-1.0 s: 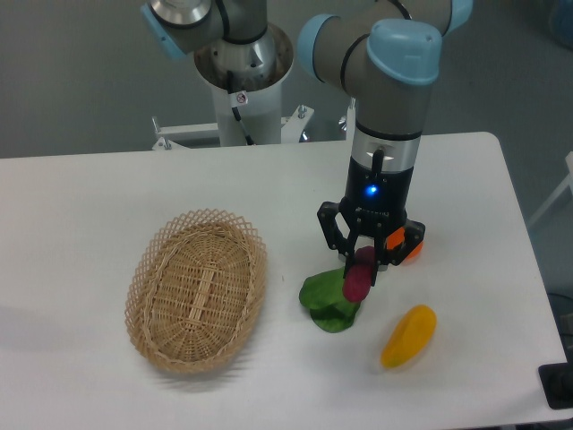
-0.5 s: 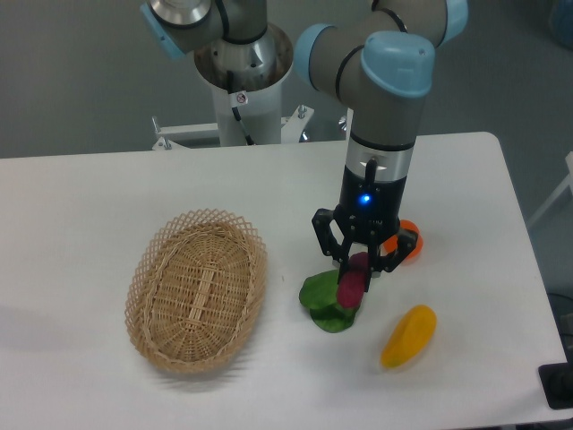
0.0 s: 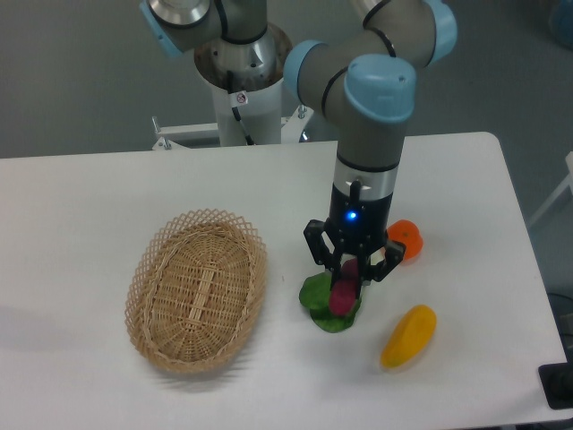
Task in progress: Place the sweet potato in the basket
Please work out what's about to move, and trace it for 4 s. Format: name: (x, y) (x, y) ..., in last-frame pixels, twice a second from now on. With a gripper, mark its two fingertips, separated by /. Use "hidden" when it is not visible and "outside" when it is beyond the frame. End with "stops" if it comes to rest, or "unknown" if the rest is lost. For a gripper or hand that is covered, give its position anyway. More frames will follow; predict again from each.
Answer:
purple sweet potato: (345, 288) (318, 288) (248, 268) (209, 275) (204, 283) (207, 296) stops
gripper: (356, 294)/(335, 288) (332, 297)/(312, 290) (261, 273)/(244, 267) (213, 285)/(197, 280) (208, 290)/(193, 285) (217, 293)/(187, 282) (235, 294)/(191, 283) (303, 287)/(254, 276) (336, 236)/(291, 211)

